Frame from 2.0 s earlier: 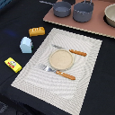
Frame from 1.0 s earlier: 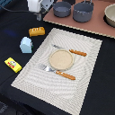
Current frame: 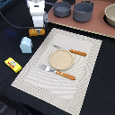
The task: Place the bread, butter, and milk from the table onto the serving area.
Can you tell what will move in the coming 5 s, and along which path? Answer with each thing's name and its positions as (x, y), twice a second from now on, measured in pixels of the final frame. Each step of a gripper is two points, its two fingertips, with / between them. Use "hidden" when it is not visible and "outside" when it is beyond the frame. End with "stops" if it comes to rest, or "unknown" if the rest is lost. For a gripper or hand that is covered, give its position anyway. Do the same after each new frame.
toy bread loaf: (37, 31) (37, 31) (37, 32) (39, 32) (45, 26) (49, 22) (52, 27) (56, 33) (59, 38) (61, 48) (62, 56)
gripper: (39, 30)/(38, 21) (39, 34)/(37, 26) (39, 36)/(36, 28) (40, 33)/(37, 29) (45, 26)/(43, 22) (49, 22)/(46, 18) (51, 26)/(49, 21) (55, 32)/(53, 27) (59, 39)/(58, 33) (61, 49)/(60, 43) (62, 58)/(63, 51)

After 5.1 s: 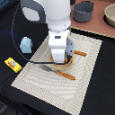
yellow butter box: (13, 65) (13, 65) (13, 65) (13, 65) (13, 65) (13, 65) (13, 65) (13, 65) (14, 64) (14, 63) (9, 55)
gripper: (62, 59)/(63, 52) (62, 57)/(63, 47) (48, 59)/(52, 47) (31, 62)/(39, 50) (12, 61)/(26, 51) (4, 63)/(19, 54) (5, 66)/(21, 57) (6, 67)/(21, 58) (9, 67)/(21, 59) (11, 64)/(18, 61) (4, 55)/(12, 52)

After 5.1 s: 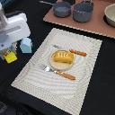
yellow butter box: (8, 54) (17, 54) (29, 66) (38, 79) (44, 84) (49, 88) stops
gripper: (3, 54)/(12, 51) (12, 53)/(21, 49) (25, 67)/(33, 62) (36, 83)/(43, 78) (45, 90)/(53, 84) (47, 88)/(63, 75) (46, 74)/(63, 61) (49, 64)/(64, 52) (50, 57)/(63, 45) (45, 53)/(58, 42) (40, 51)/(52, 41)

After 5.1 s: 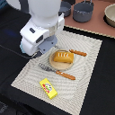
light blue milk carton: (26, 45) (26, 45) (26, 45) (26, 45) (26, 45) (26, 45) (26, 45) (26, 45) (26, 45) (27, 45) (29, 43)
gripper: (39, 51)/(51, 41) (34, 47)/(45, 37) (30, 43)/(41, 34) (30, 42)/(38, 32) (31, 43)/(34, 31) (30, 43)/(31, 31) (27, 46)/(29, 34) (26, 46)/(28, 34) (25, 48)/(27, 37) (24, 47)/(26, 37) (26, 45)/(28, 38)

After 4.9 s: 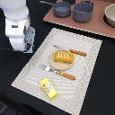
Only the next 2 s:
light blue milk carton: (27, 45) (39, 34) (53, 25) (63, 27) (70, 31)
gripper: (25, 45)/(27, 38) (38, 33)/(38, 26) (53, 21)/(51, 16) (64, 26)/(62, 20) (72, 31)/(69, 25)

